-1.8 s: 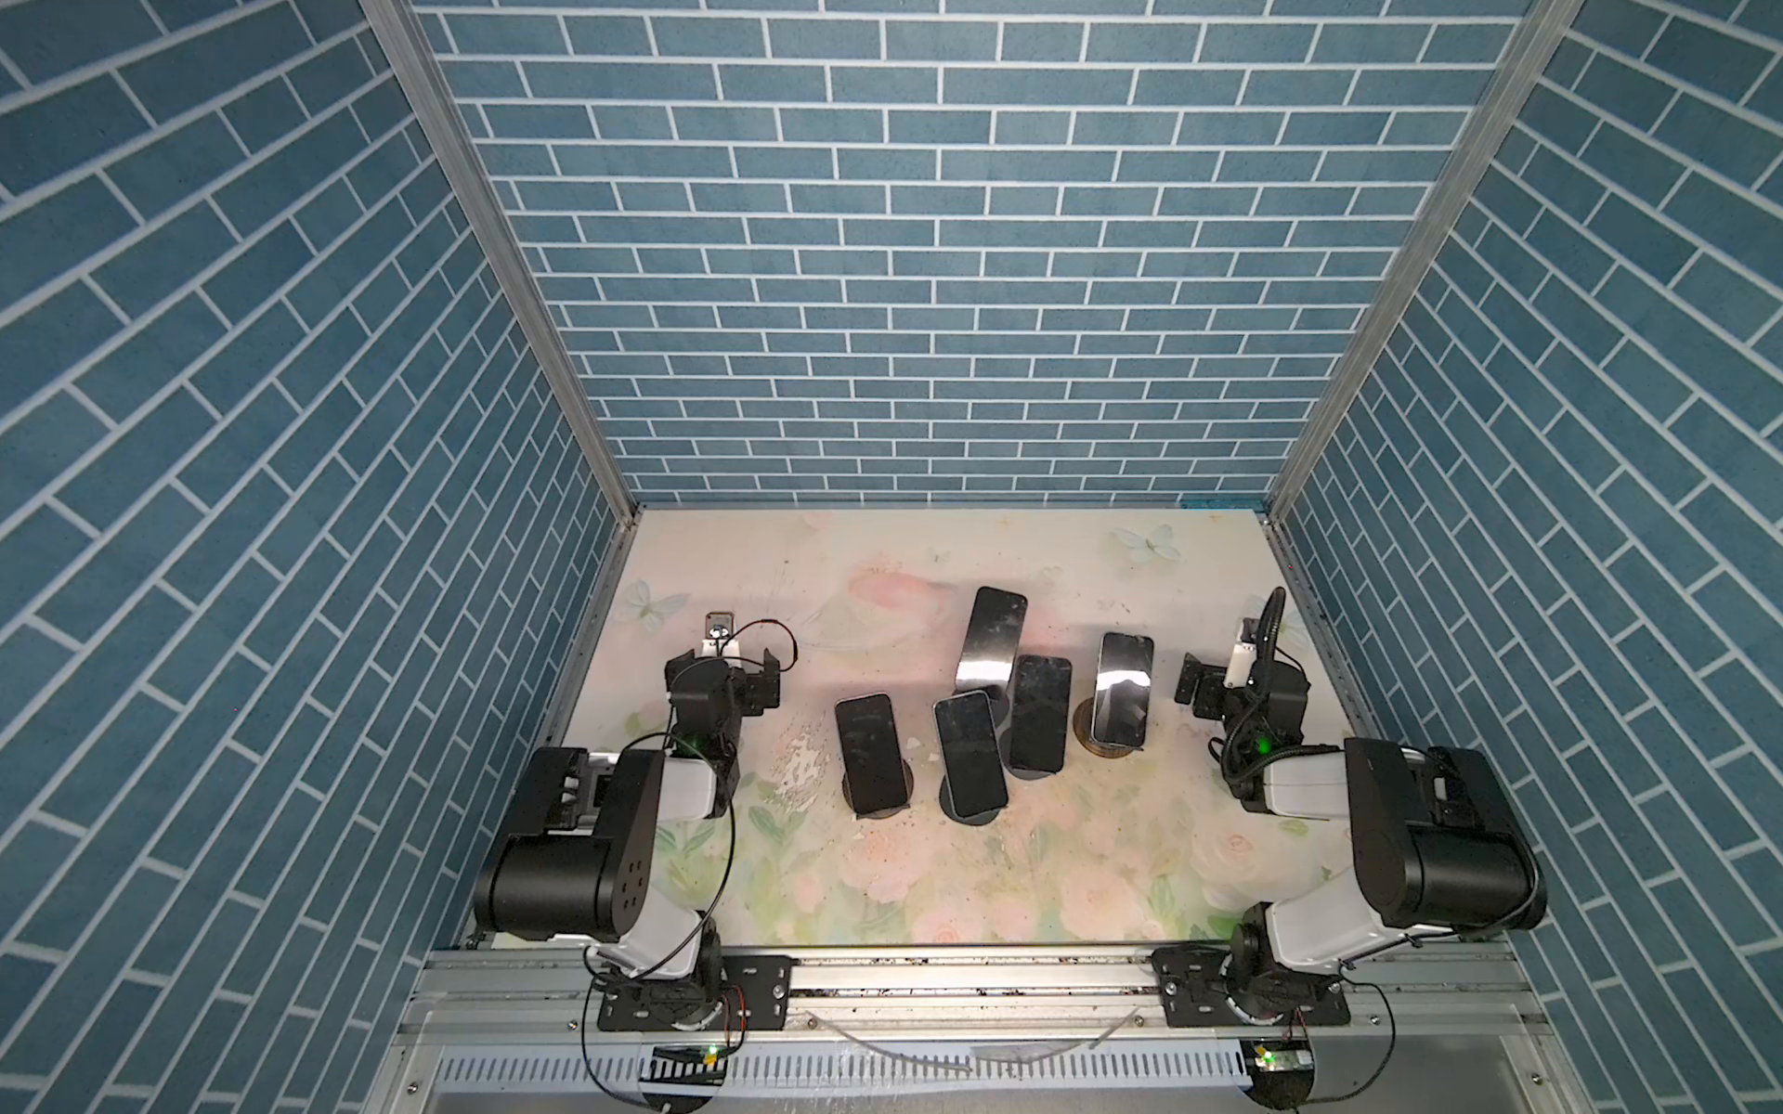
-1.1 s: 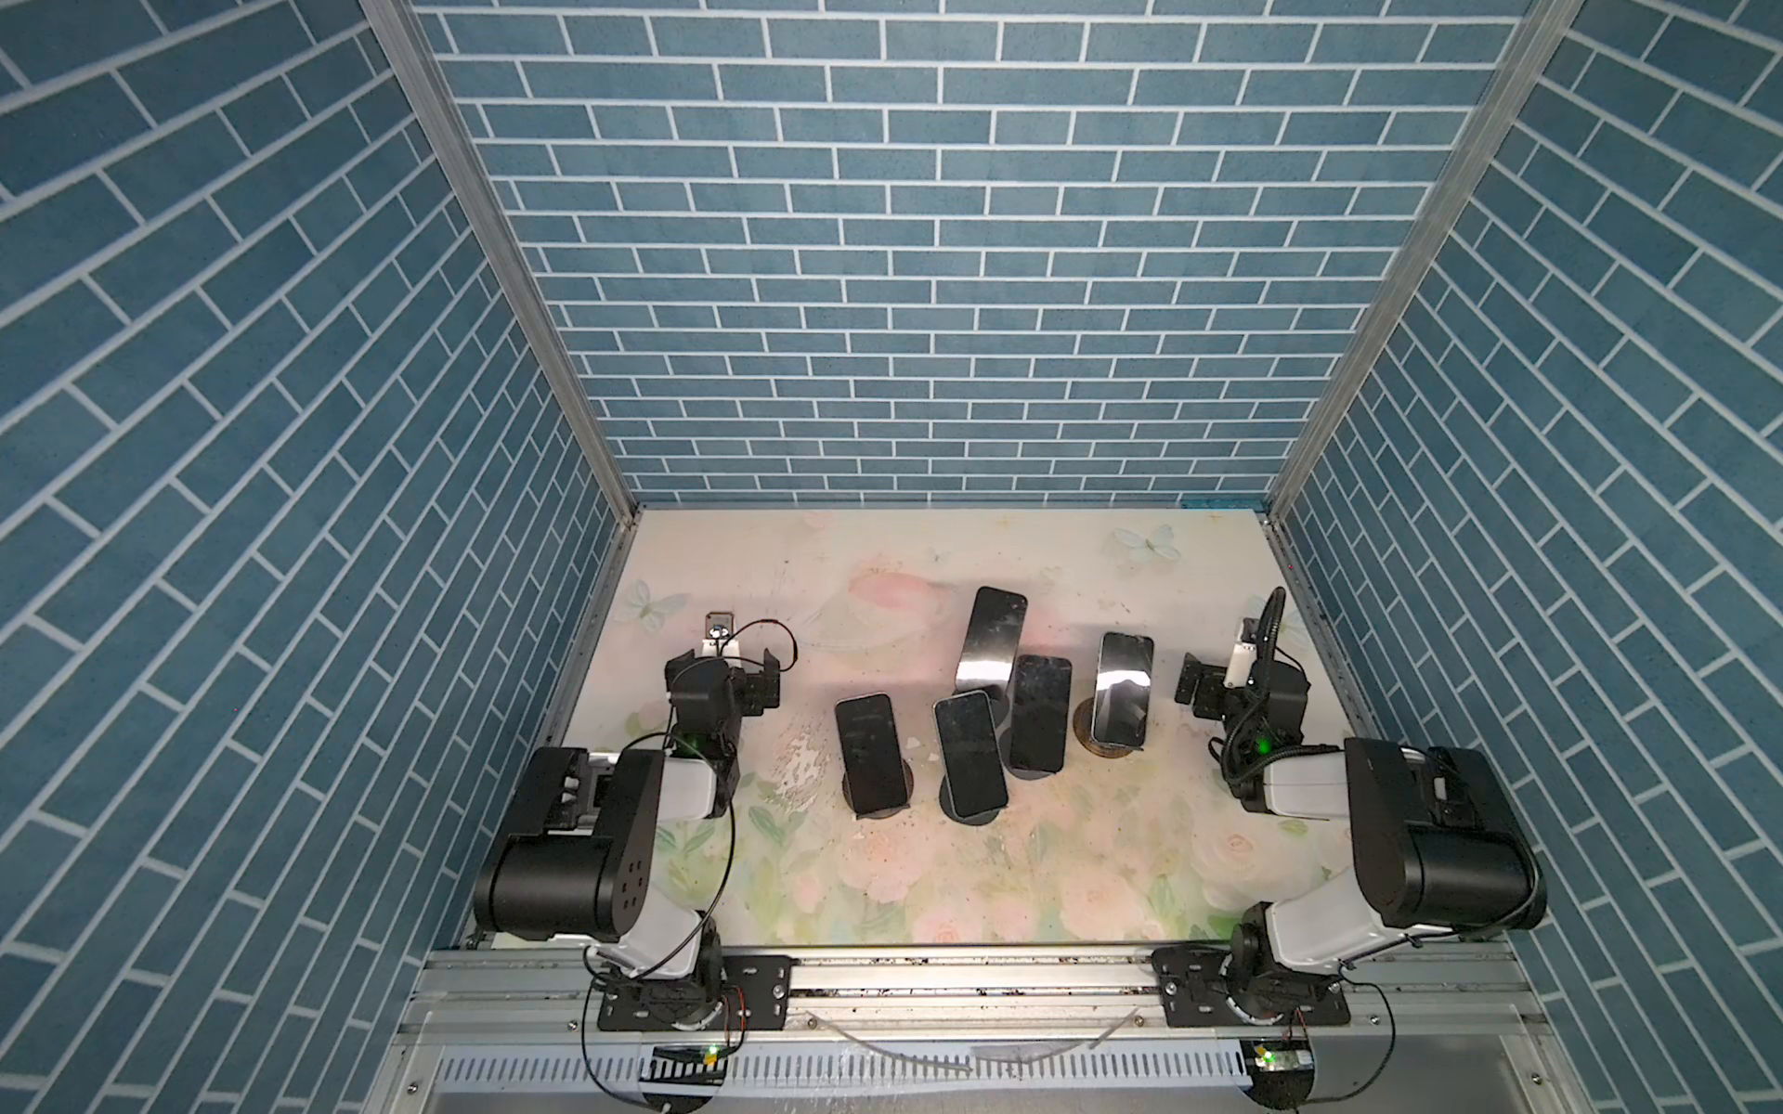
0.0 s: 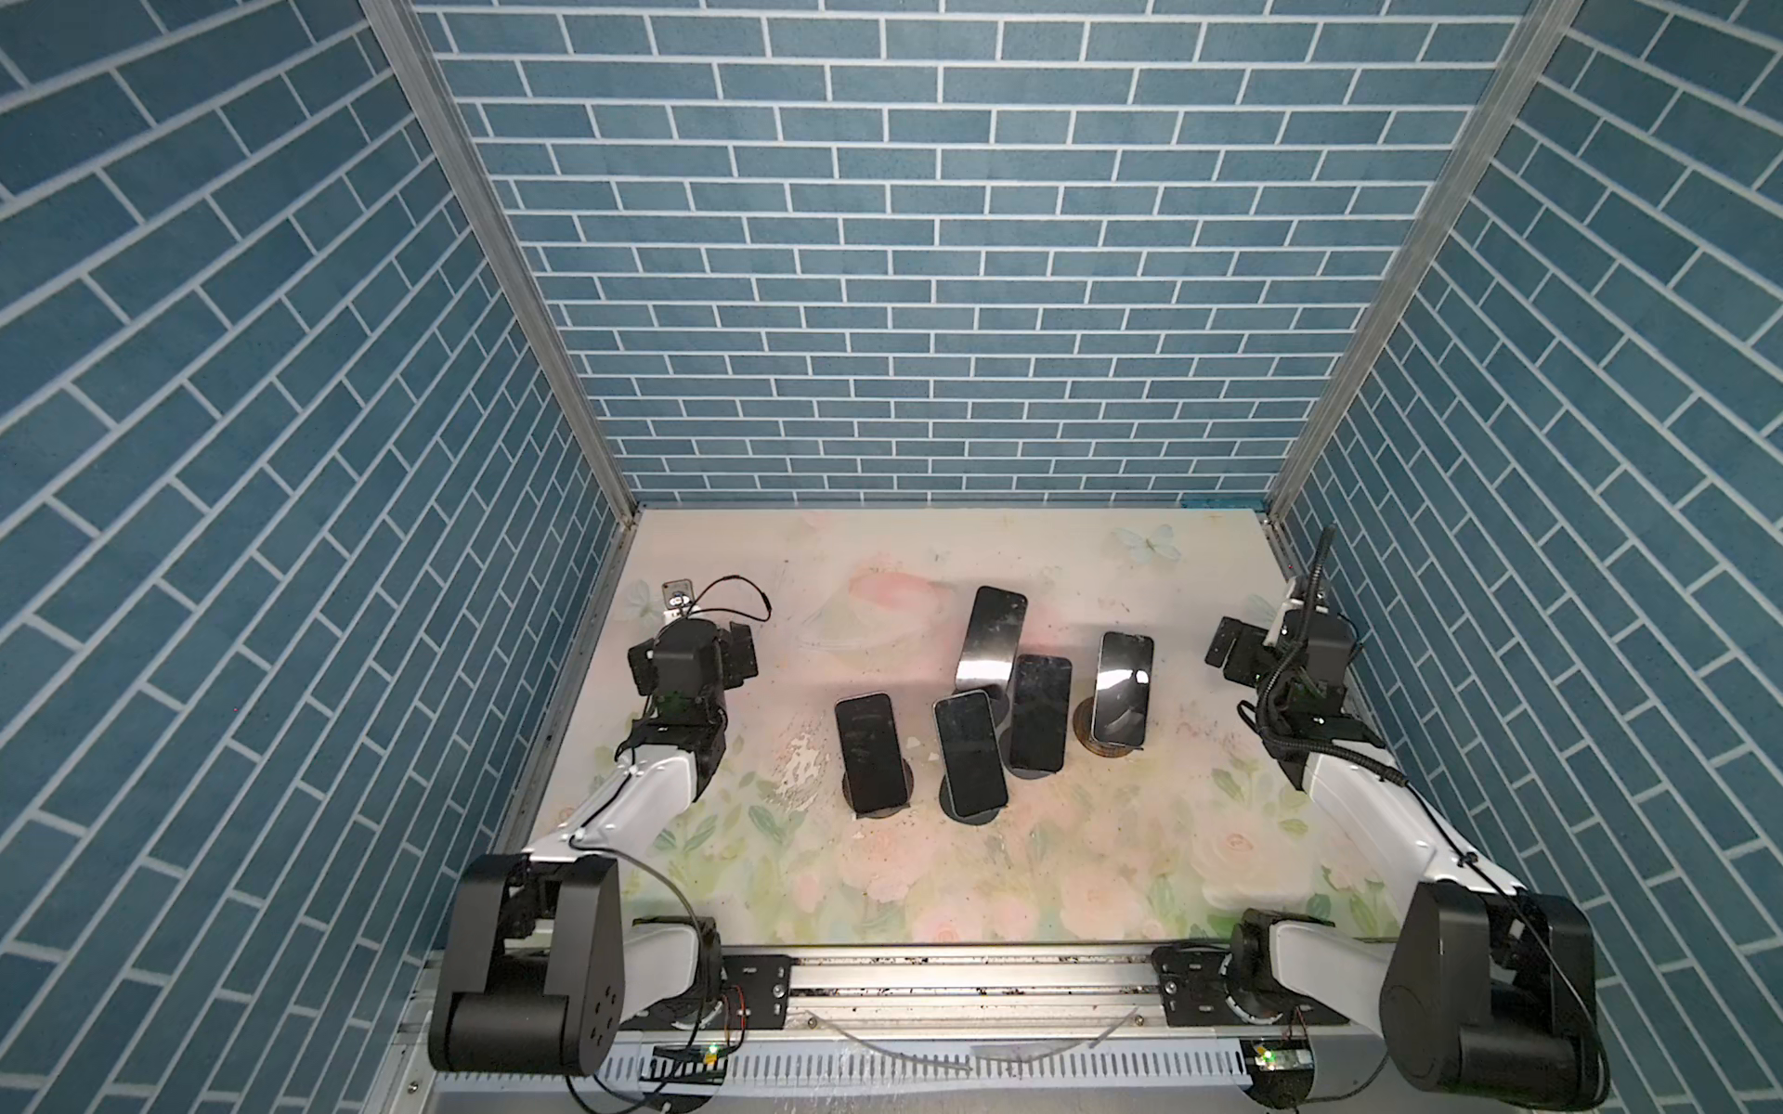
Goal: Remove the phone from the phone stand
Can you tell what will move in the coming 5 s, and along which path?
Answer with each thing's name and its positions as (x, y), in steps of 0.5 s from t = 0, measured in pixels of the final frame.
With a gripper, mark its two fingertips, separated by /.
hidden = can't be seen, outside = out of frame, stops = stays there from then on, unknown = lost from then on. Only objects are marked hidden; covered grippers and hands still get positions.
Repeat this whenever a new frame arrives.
black phone: (1123, 688) (1123, 688) (1123, 688) (1123, 688) (1123, 688) (1123, 686) (1147, 654) (1202, 678) (1195, 699) (1175, 684) (1163, 671)
robot's left gripper: (656, 642)/(730, 628) (677, 681)/(748, 654) (729, 686)/(799, 670) (756, 683)/(824, 673) (763, 681)/(831, 672) stops
robot's right gripper: (1224, 623)/(1296, 646) (1183, 641)/(1255, 664) (1123, 656)/(1192, 672) (1092, 667)/(1159, 677) (1092, 678)/(1148, 683) (1093, 677)/(1142, 681) (1115, 631)/(1167, 635) (1190, 653)/(1243, 666) (1165, 683)/(1214, 689) (1142, 664)/(1188, 665) (1134, 662)/(1179, 663)

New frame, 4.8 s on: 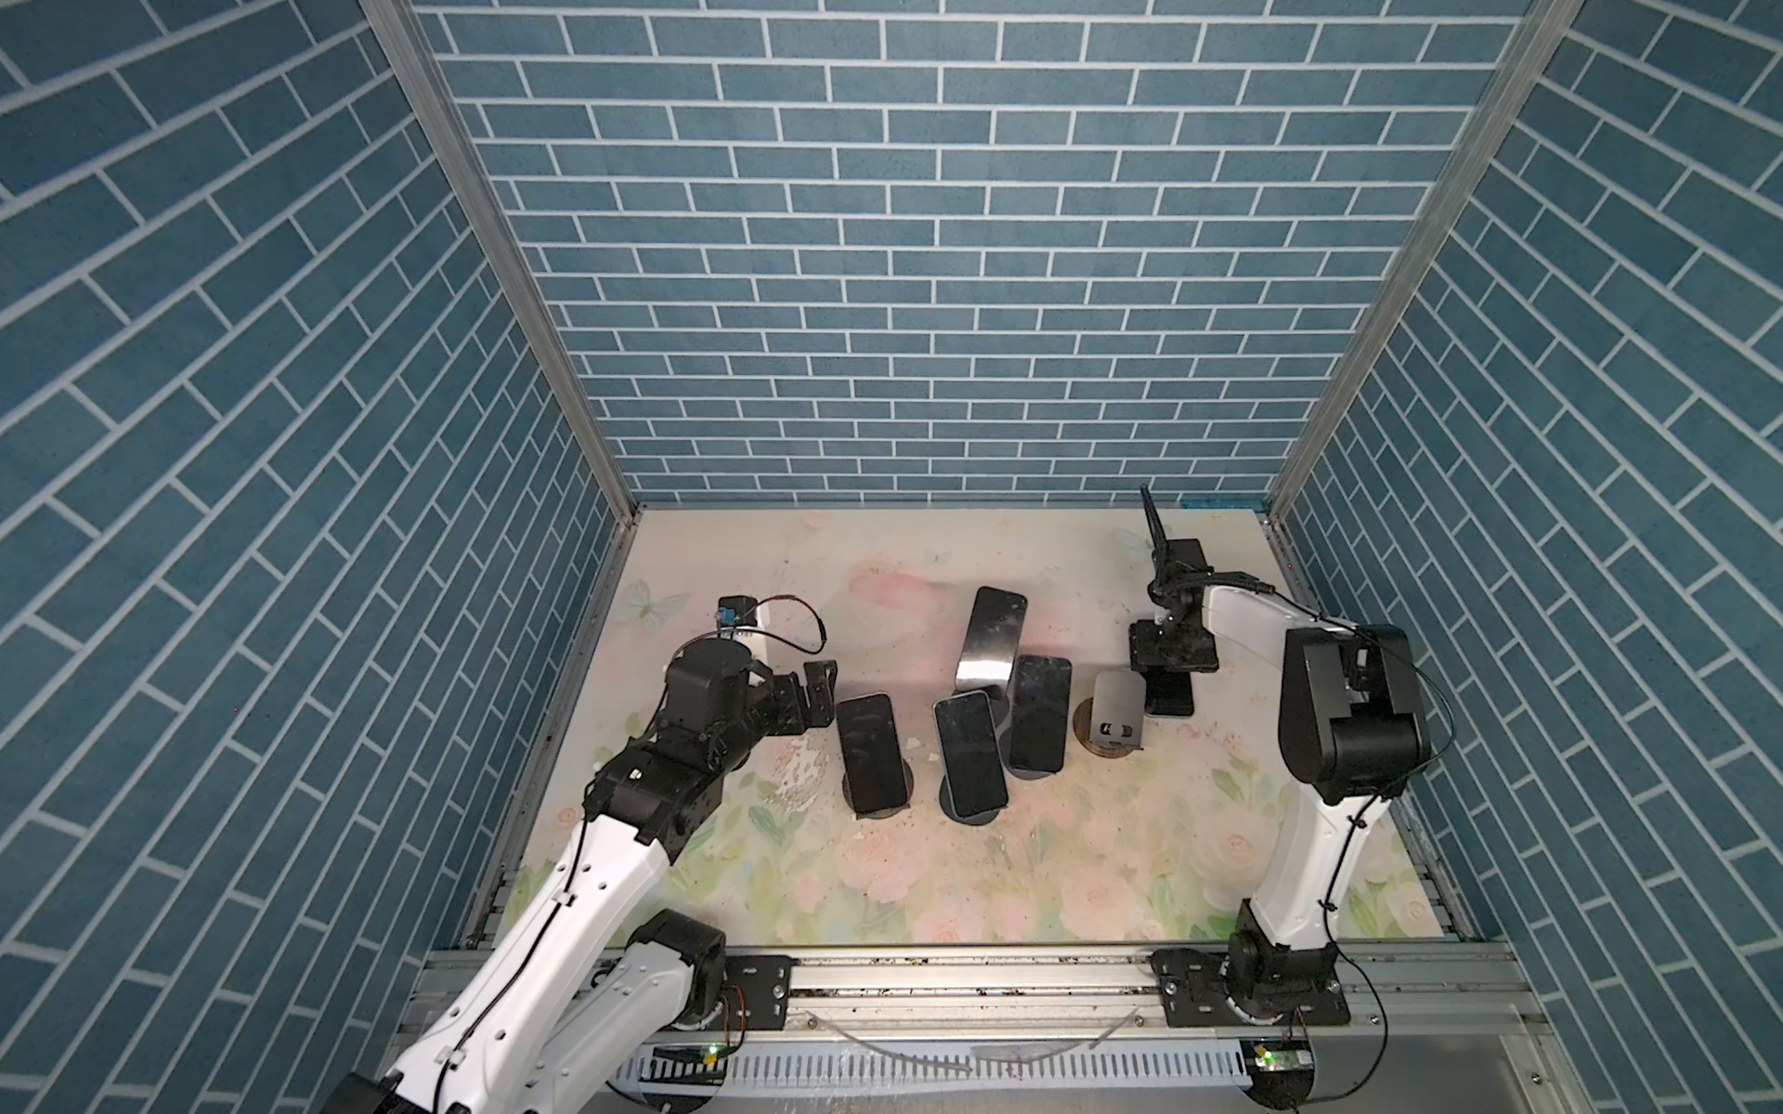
grey phone stand with brown base: (1112, 716) (1112, 716) (1112, 716) (1112, 716) (1112, 716) (1111, 716) (1107, 707) (1103, 668) (1103, 615) stops
robot's right gripper: (1136, 664)/(1181, 665) (1132, 662)/(1179, 663) (1132, 662)/(1182, 663) (1147, 611)/(1205, 618) (1099, 667)/(1162, 672) (1085, 694)/(1143, 699) (1087, 697)/(1134, 702) (1072, 644)/(1118, 646) (1084, 602)/(1125, 606) (1079, 602)/(1133, 608) (1092, 583)/(1150, 589)

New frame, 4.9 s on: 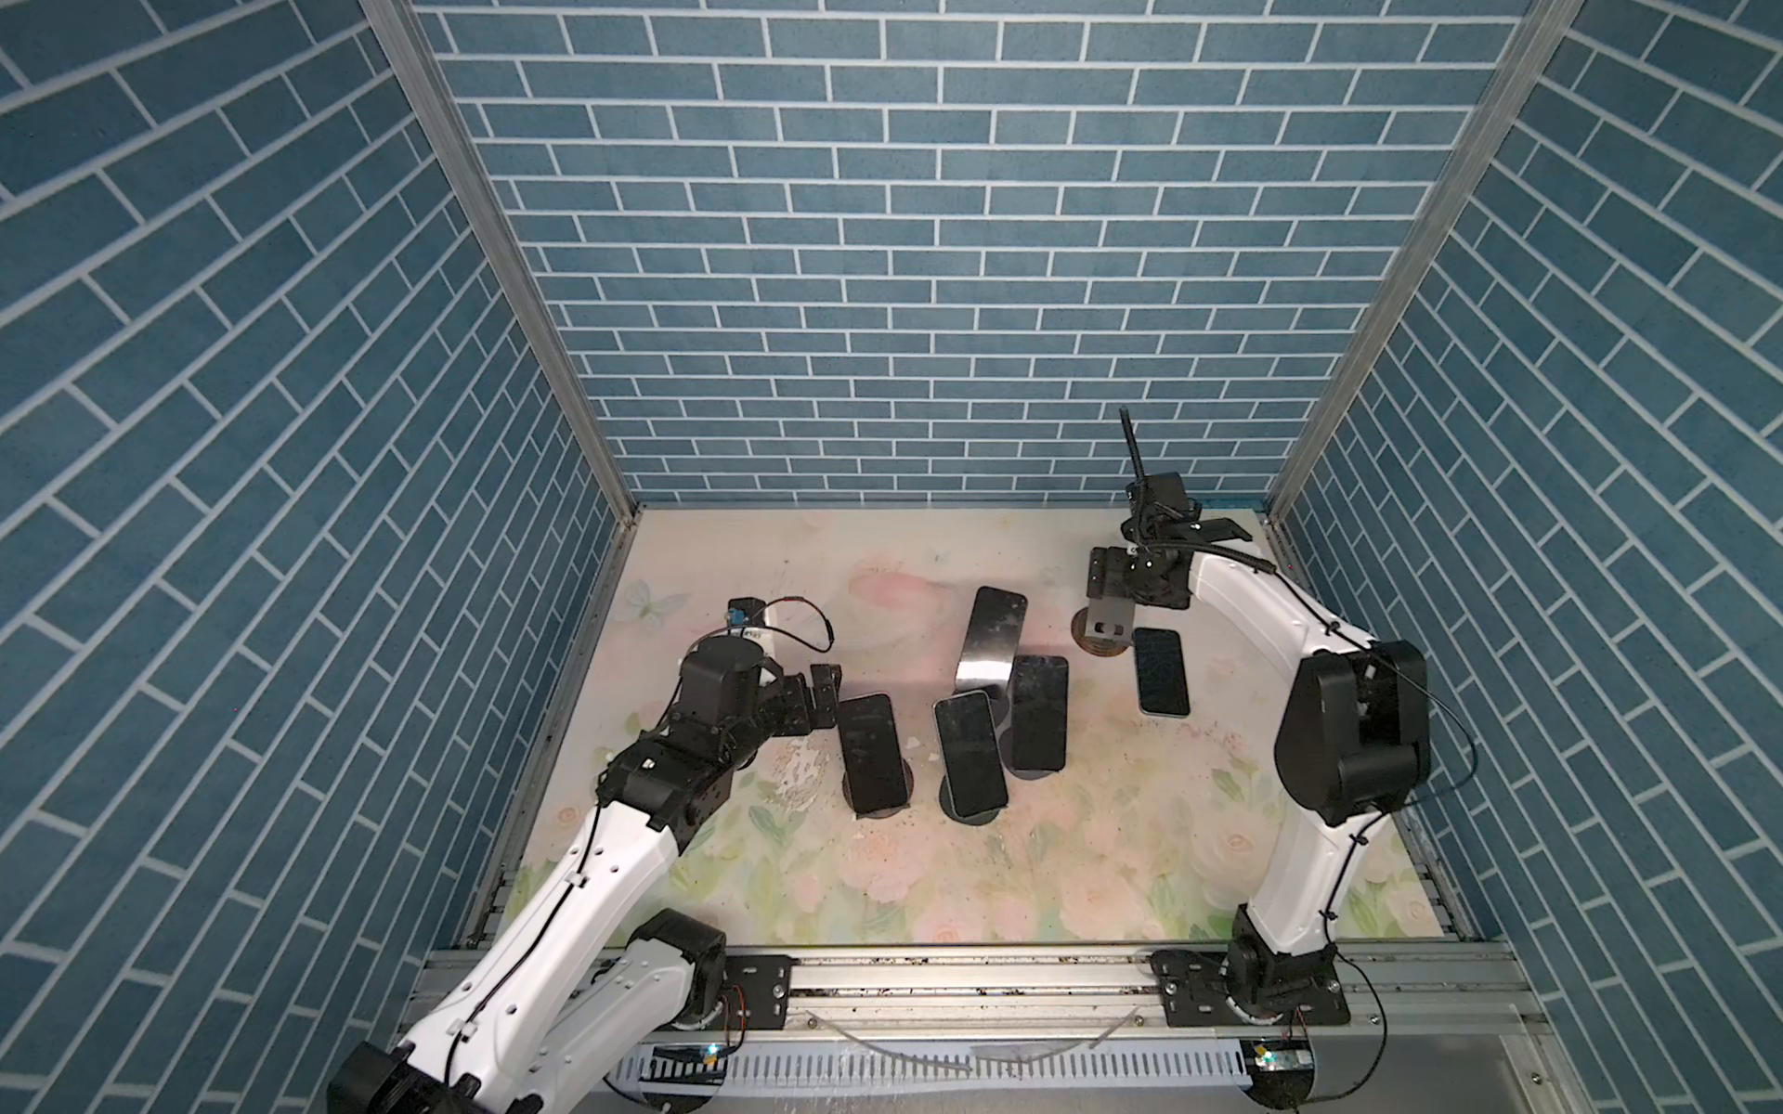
black phone: (1039, 713) (1039, 713) (1039, 713) (1039, 713) (1039, 713) (1045, 713) (1048, 710) (1088, 713) (1128, 716) (1112, 720) (1103, 721)
robot's left gripper: (769, 675)/(840, 671) (837, 678)/(906, 703) (871, 702)/(937, 735) (863, 693)/(932, 722) (859, 683)/(928, 711) (855, 683)/(926, 712) (855, 680)/(925, 711) (853, 679)/(923, 710) (851, 680)/(922, 710) (829, 680)/(903, 708) (830, 677)/(904, 706)
robot's right gripper: (1091, 584)/(1148, 592) (1079, 624)/(1143, 626) (1049, 689)/(1117, 686) (1019, 709)/(1086, 700) (1008, 710)/(1075, 703) (1014, 710)/(1065, 708) (1016, 708)/(1065, 706) (1064, 670)/(1116, 674) (1101, 705)/(1152, 710) (1083, 717)/(1131, 718) (1075, 715)/(1122, 717)

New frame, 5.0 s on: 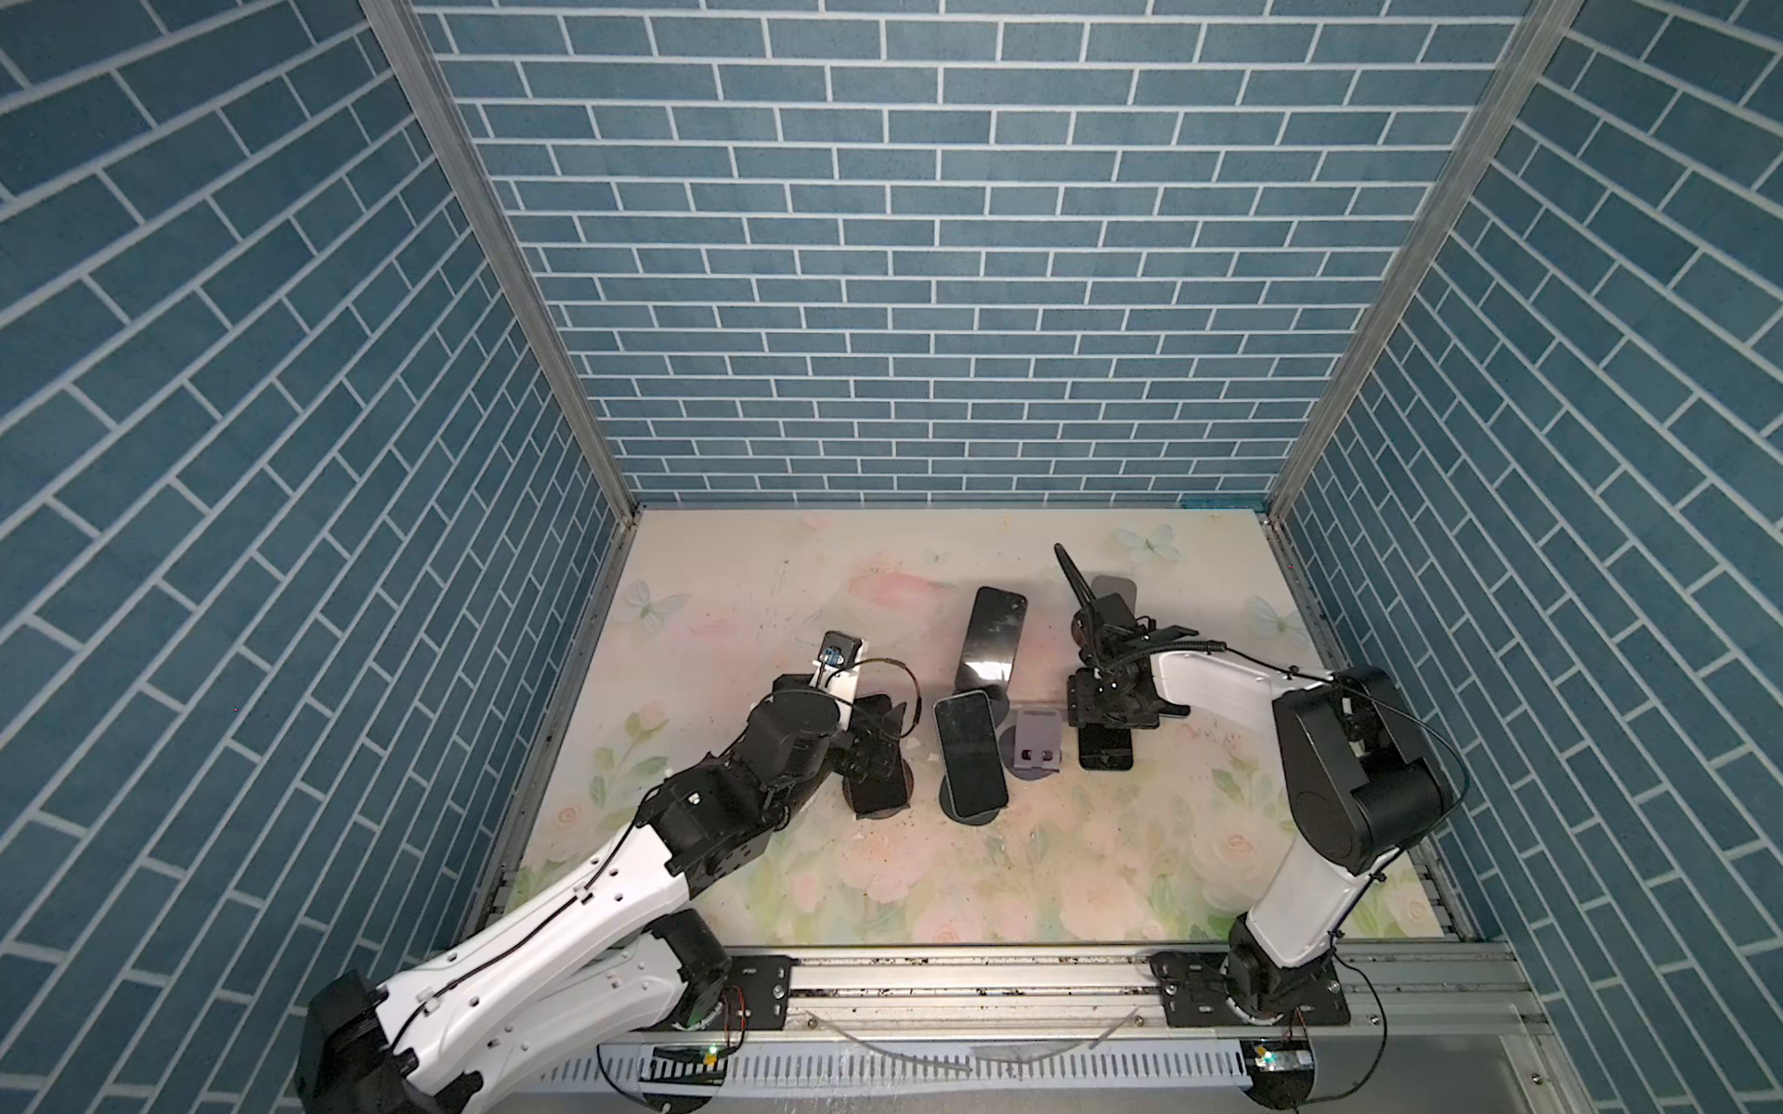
purple-grey phone stand: (1034, 738) (1034, 738) (1034, 738) (1034, 738) (1034, 738) (1034, 738) (1034, 738) (1034, 738) (1034, 738) (1036, 735) (1047, 686)
robot's right gripper: (1075, 715)/(1122, 717) (1076, 714)/(1123, 717) (1081, 713)/(1132, 715) (1081, 712)/(1133, 715) (1077, 702)/(1131, 704) (1054, 669)/(1112, 667) (1025, 688)/(1082, 684) (1007, 712)/(1063, 706) (1008, 729)/(1053, 724) (1017, 724)/(1055, 721) (1046, 683)/(1084, 684)

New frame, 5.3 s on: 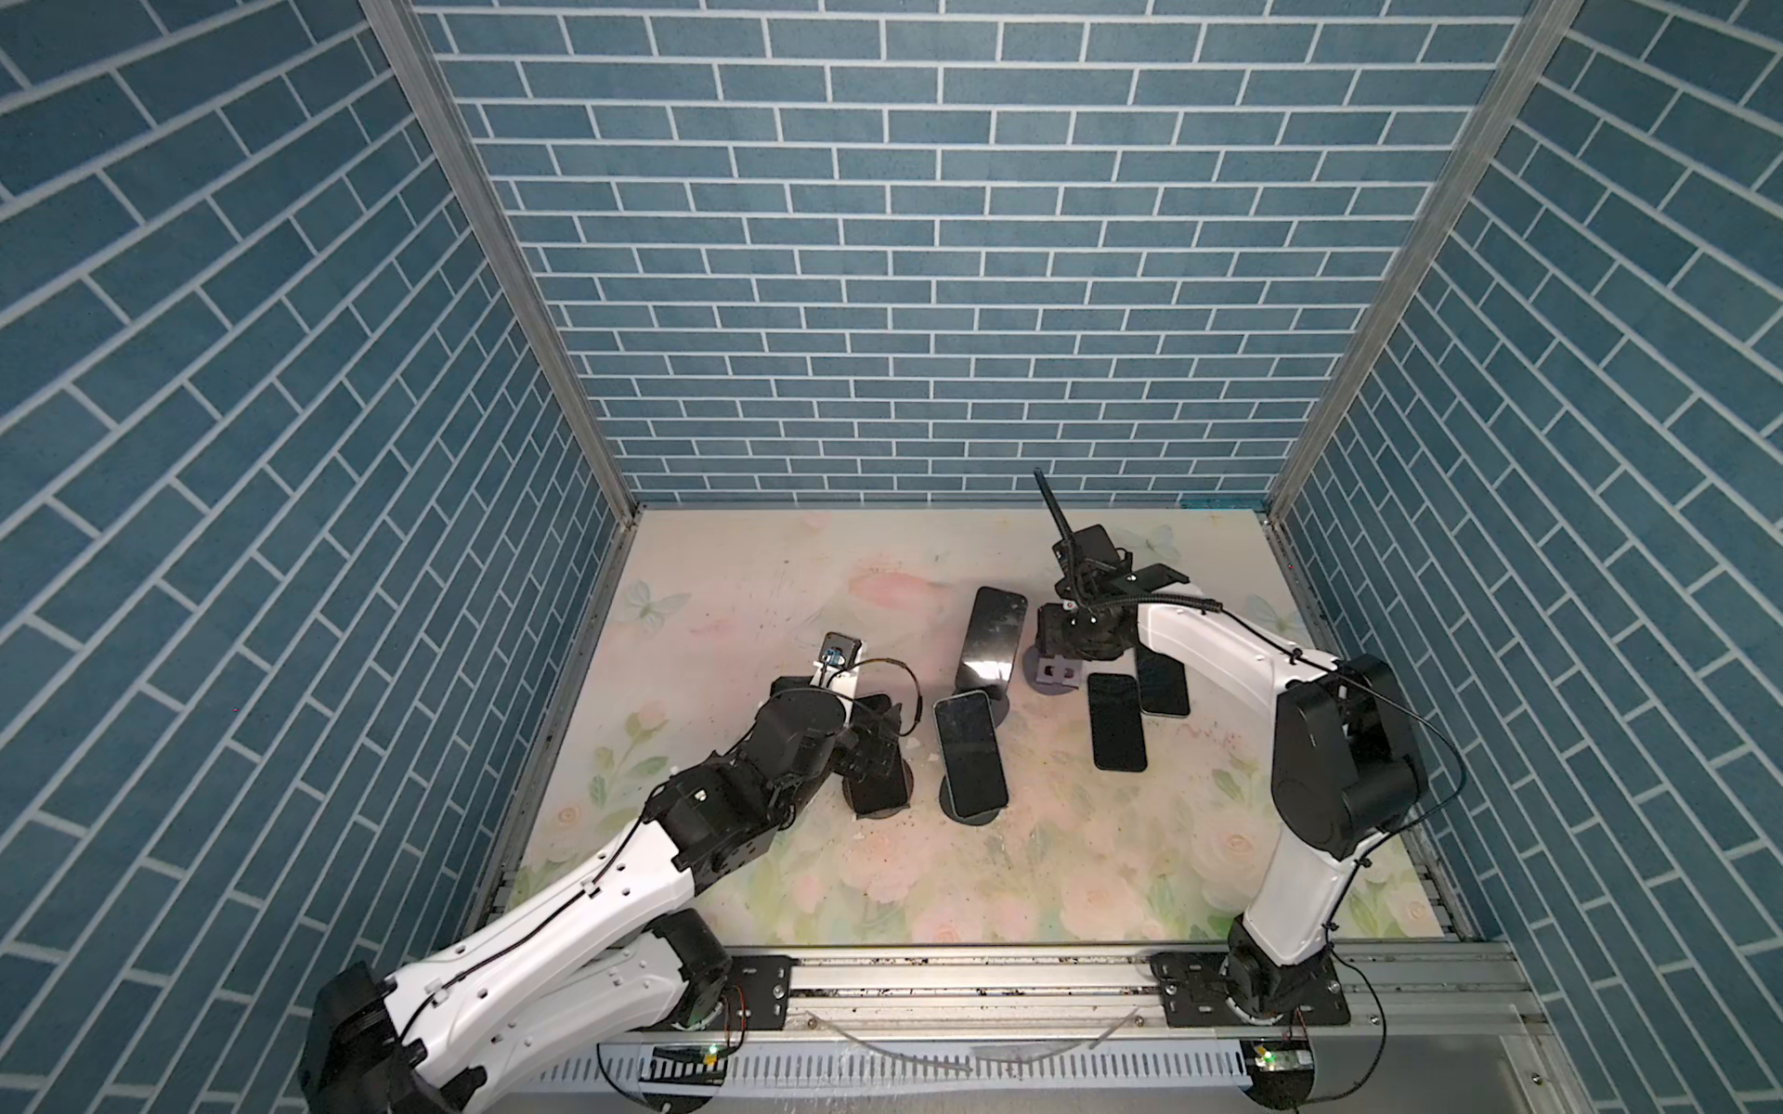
purple-grey phone stand: (1053, 657) (1044, 620) stops
robot's left gripper: (825, 680)/(899, 708) (814, 684)/(889, 711) (807, 690)/(882, 717) (803, 691)/(878, 718) (802, 692)/(877, 719) (799, 693)/(876, 714) (805, 722)/(881, 721) (812, 738)/(887, 732) (825, 740)/(900, 734) (837, 740)/(907, 734) (848, 738)/(902, 733)
robot's right gripper: (1037, 644)/(1074, 645) (1030, 604)/(1064, 606) (1024, 595)/(1057, 597) (1017, 600)/(1064, 602) (1027, 566)/(1077, 568) (1064, 612)/(1118, 615) (1077, 640)/(1133, 644) (1075, 647)/(1130, 651) (1076, 656)/(1130, 659) stops

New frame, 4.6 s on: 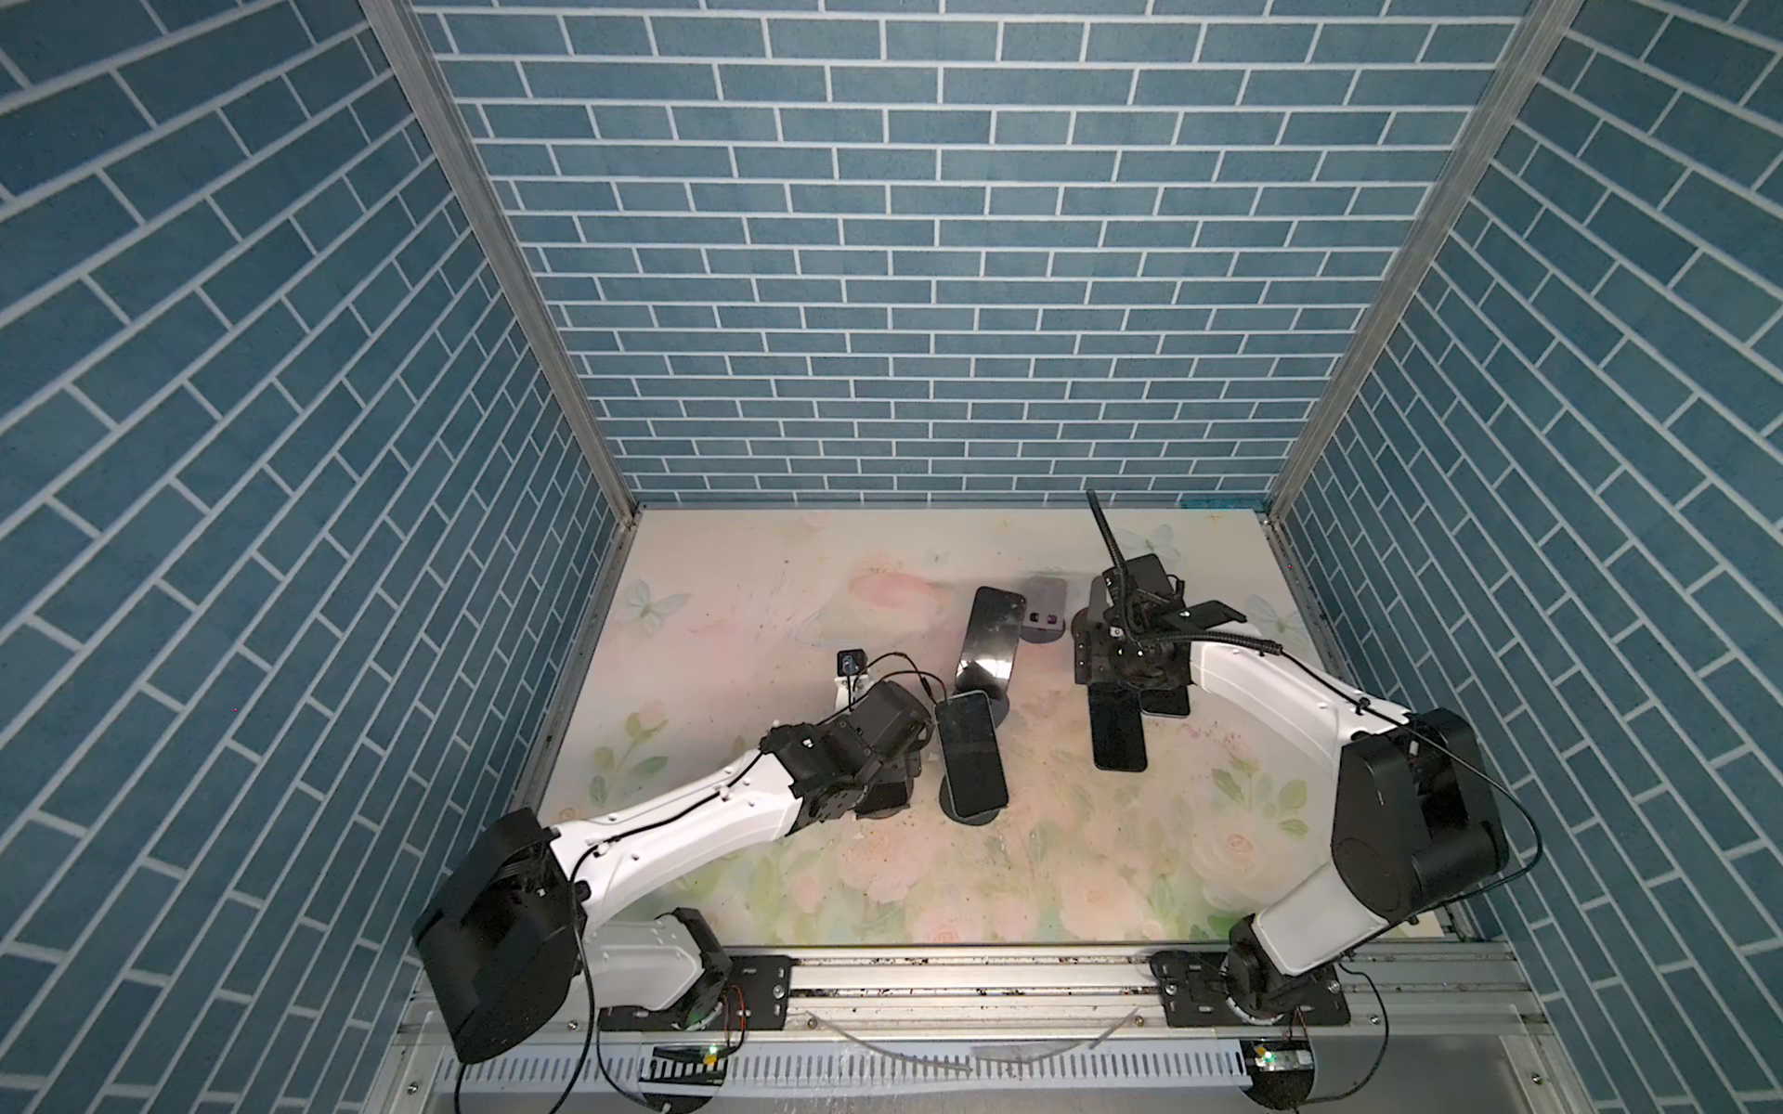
black phone: (872, 752) (875, 752) hidden hidden hidden (813, 721) (822, 714) stops
robot's left gripper: (842, 739)/(905, 734) (848, 737)/(902, 733) (837, 719)/(892, 719) (784, 712)/(843, 716) (737, 727)/(794, 722) (769, 714)/(821, 710) (802, 697)/(849, 694) (814, 684)/(858, 682) (815, 680)/(858, 677) (808, 685)/(858, 682) (790, 682)/(851, 677)
robot's right gripper: (1076, 665)/(1131, 669) (1075, 669)/(1130, 673) (1075, 669)/(1130, 673) (1075, 672)/(1129, 675) (1074, 676)/(1129, 679) (1077, 665)/(1132, 668) (1094, 633)/(1152, 639) (1099, 630)/(1157, 637) (1099, 631)/(1157, 638) stops

